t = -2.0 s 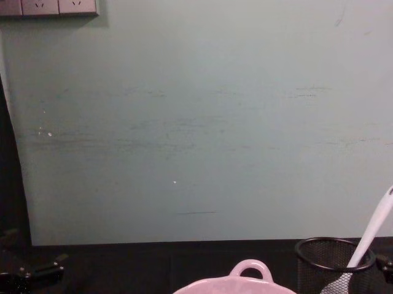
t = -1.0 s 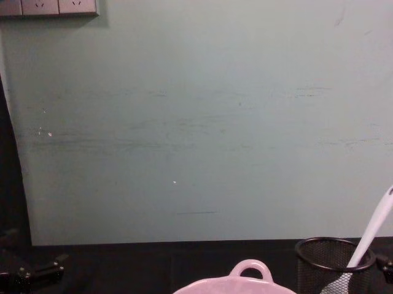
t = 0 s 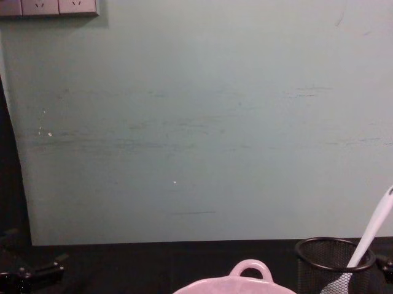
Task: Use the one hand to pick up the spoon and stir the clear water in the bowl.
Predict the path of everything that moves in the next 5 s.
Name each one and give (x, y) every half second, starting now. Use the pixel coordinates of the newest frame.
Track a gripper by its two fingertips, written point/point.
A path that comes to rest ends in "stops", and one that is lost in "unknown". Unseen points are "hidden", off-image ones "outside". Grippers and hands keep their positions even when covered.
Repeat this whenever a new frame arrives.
white silicone spatula spoon: (357, 258) (357, 258) (357, 258) (357, 258) (357, 258) (357, 258) (357, 258) (357, 248) (347, 214) (335, 170) (329, 154)
robot's right gripper: (382, 259)/outside (382, 259)/outside (387, 262)/outside outside (378, 193)/outside (367, 183)/outside (370, 190)/(385, 203) (379, 185)/(383, 188) (355, 134)/(360, 135) (331, 84)/(336, 83) (331, 73)/(336, 73)

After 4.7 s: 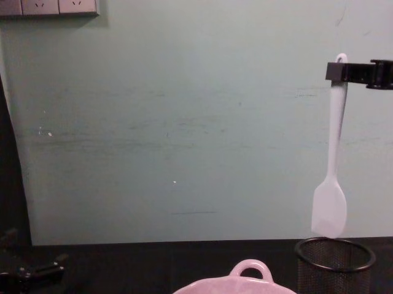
white silicone spatula spoon: (332, 153) (327, 155) (309, 167) (244, 224) (214, 274) (229, 259) (227, 267) (219, 282) (206, 261) (232, 267) (240, 272)
robot's right gripper: (331, 73)/(336, 73) (331, 75)/(336, 75) (302, 75)/(307, 75) (233, 139)/(239, 138) (203, 188)/(208, 186) (215, 174)/(220, 172) (253, 183)/(258, 181) (206, 195)/(212, 192) (196, 179)/(202, 178) (255, 169)/(261, 168) (231, 183)/(237, 181)

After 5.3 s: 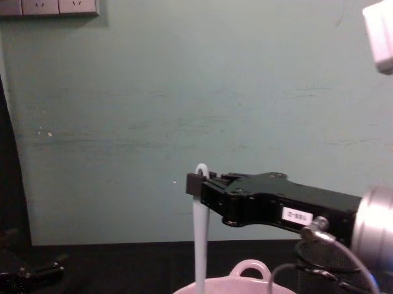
white silicone spatula spoon: (200, 274) (232, 252) (261, 260) (218, 272) (216, 275) (228, 277) (234, 275) (214, 261) (234, 250) (261, 264) (238, 279)
robot's right gripper: (195, 183)/(201, 181) (218, 171)/(223, 169) (264, 174)/(269, 172) (204, 187)/(210, 184) (201, 179)/(207, 178) (250, 168)/(255, 167) (210, 188)/(216, 185) (178, 171)/(184, 170) (233, 168)/(238, 168) (268, 180)/(273, 178) (199, 194)/(205, 192)

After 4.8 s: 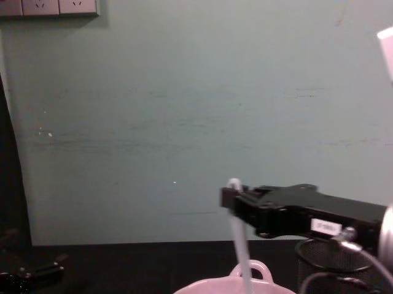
white silicone spatula spoon: (247, 284) (223, 272) (230, 259) (254, 259) (244, 270) (251, 259) (259, 248) (237, 260) (199, 266) (211, 255) (234, 262)
robot's right gripper: (225, 196)/(231, 194) (177, 188)/(183, 186) (228, 178)/(233, 177) (259, 177)/(264, 175) (196, 189)/(202, 186) (176, 176)/(182, 175) (240, 165)/(245, 165) (246, 175)/(251, 174) (179, 174)/(185, 172) (197, 173)/(203, 172) (247, 172)/(252, 171)

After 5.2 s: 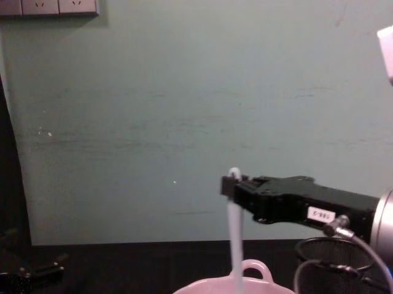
white silicone spatula spoon: (238, 270) (203, 271) (278, 168) (337, 165) (342, 207) (338, 245) (348, 248) (358, 250) (365, 253) stops
robot's right gripper: (226, 184)/(232, 183) (191, 180)/(197, 178) (270, 76)/(276, 76) (350, 80)/(355, 80) (347, 138)/(352, 138) (346, 173)/(351, 174) (377, 180)/(381, 182) (377, 185)/(389, 190) (382, 199)/outside outside outside

